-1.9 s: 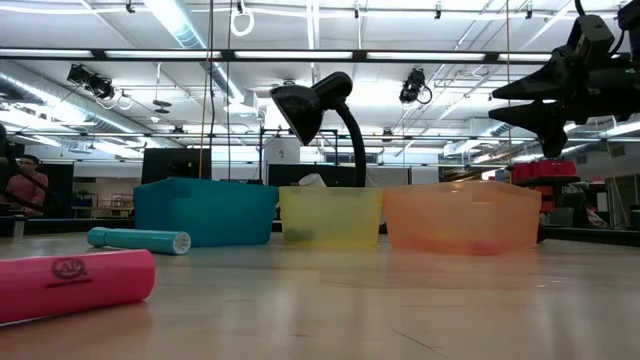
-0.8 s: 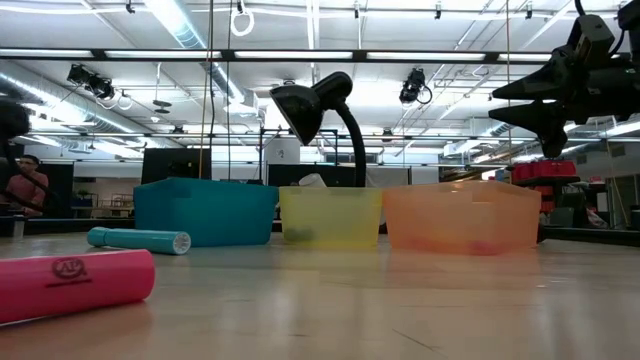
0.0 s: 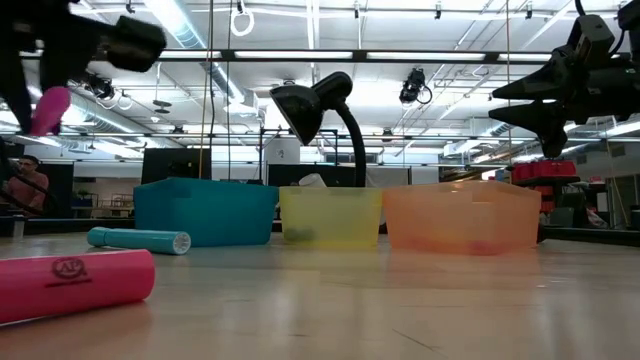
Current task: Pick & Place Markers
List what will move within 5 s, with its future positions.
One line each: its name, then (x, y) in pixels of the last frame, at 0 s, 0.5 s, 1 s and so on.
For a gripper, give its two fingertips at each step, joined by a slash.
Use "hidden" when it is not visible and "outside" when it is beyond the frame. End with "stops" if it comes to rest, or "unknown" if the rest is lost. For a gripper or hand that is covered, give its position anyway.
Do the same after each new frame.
magenta marker: (48, 114) (127, 133) (180, 150) hidden hidden hidden hidden hidden hidden hidden hidden
robot's left gripper: (46, 131)/(34, 130) (131, 134)/(124, 135) (179, 151)/(174, 152) (192, 160)/(187, 161) (190, 200)/(185, 201) (195, 208)/(182, 211) (202, 206)/(175, 212) (223, 181)/(199, 188) (232, 115)/(214, 115) (203, 91)/(201, 78) (162, 77)/(185, 59)

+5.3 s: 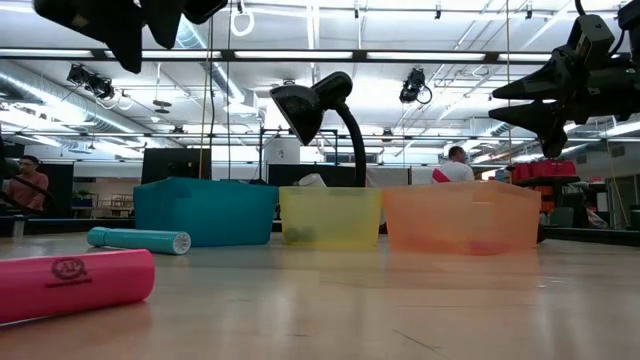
pink-red marker: (68, 285) (68, 285) (68, 285) (68, 285) (68, 284) (73, 260) (109, 133) (171, 51) (243, 90) (291, 127) (322, 159)
robot's left gripper: (134, 70)/(164, 44) (131, 36)/outside (43, 96)/(94, 56) (22, 235)/(70, 225) (24, 309)/(60, 320) (63, 303)/(78, 307) (181, 156)/(198, 151) (196, 85)/(214, 76) (284, 130)/(298, 125) (309, 154)/(319, 152) (317, 162)/(325, 160)

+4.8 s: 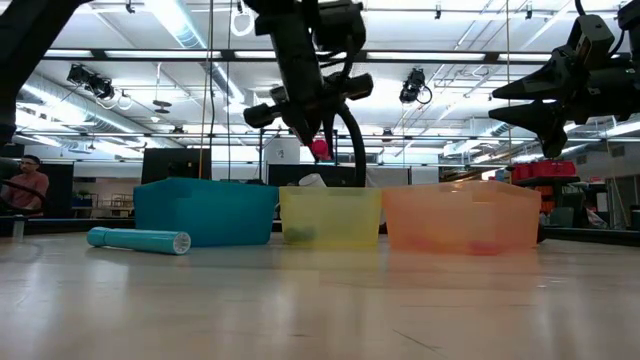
pink-red marker: (320, 149) (326, 174) (332, 198) (349, 222) (364, 237) stops
robot's left gripper: (321, 159)/(330, 156) (325, 173)/(333, 171) (330, 206)/(338, 204) (323, 207)/(345, 202) (323, 207)/(348, 201) (326, 194)/(350, 187) (332, 169)/(346, 157) (310, 164)/(297, 157) (296, 167)/(278, 164) (235, 155)/(202, 151) (194, 163)/(154, 157)

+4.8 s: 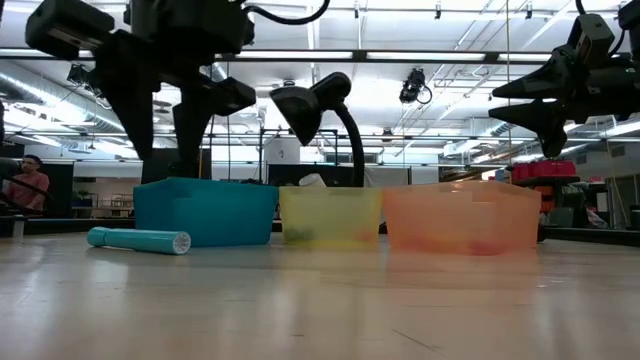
teal marker: (139, 240) (139, 240) (139, 240) (139, 240) (142, 233) (156, 195) (170, 158) (181, 138) (205, 129) (257, 143) (310, 156)
teal plastic bin: (205, 213) (205, 213) (205, 213) (199, 208) (192, 213) stops
robot's left gripper: (191, 164)/(151, 158) (198, 174)/(157, 170) (183, 212)/(140, 212) (164, 248)/(120, 252) (159, 250)/(125, 252) (149, 238)/(134, 239) (199, 169)/(195, 165) (200, 161)/(210, 157) (221, 157)/(234, 153) (275, 152)/(286, 150) (313, 167)/(322, 165)

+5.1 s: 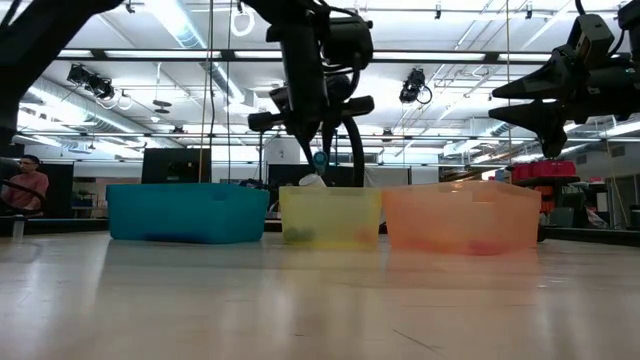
teal marker: (320, 159) (331, 178) (337, 202) (347, 226) (353, 236) stops
robot's left gripper: (316, 169)/(325, 168) (327, 177)/(335, 175) (330, 213)/(340, 212) (329, 214)/(347, 211) (323, 207)/(353, 202) (338, 148)/(359, 135) (241, 135)/(242, 118) (193, 134)/(186, 121) (185, 113)/(177, 101) (175, 93)/(162, 77) (175, 96)/(164, 73)

